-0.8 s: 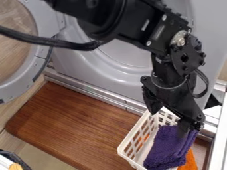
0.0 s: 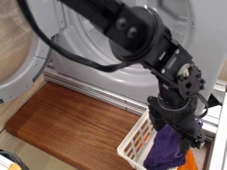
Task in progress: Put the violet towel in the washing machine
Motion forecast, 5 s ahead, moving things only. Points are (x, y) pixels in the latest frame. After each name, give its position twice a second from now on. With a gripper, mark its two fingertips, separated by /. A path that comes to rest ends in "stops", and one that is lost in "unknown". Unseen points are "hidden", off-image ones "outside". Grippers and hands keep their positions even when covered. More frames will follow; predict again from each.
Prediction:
violet towel: (172, 144) (172, 145) (171, 144) (173, 138) (167, 119) (141, 100) (110, 88) (116, 71) (123, 56) (126, 53) (128, 57)
black robot gripper: (159, 130)/(184, 153) (165, 136)/(188, 154) (174, 141)/(186, 150) (181, 134)/(186, 138) (174, 112)/(180, 116) (145, 91)/(151, 95) (112, 79)/(117, 82) (116, 63)/(120, 66) (122, 48)/(126, 51) (123, 46)/(129, 49) (123, 50)/(132, 54)

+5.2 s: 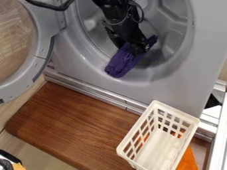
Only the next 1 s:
violet towel: (129, 58) (132, 61) (132, 61)
black robot gripper: (120, 48)/(136, 56) (124, 47)/(147, 60) (131, 47)/(154, 64)

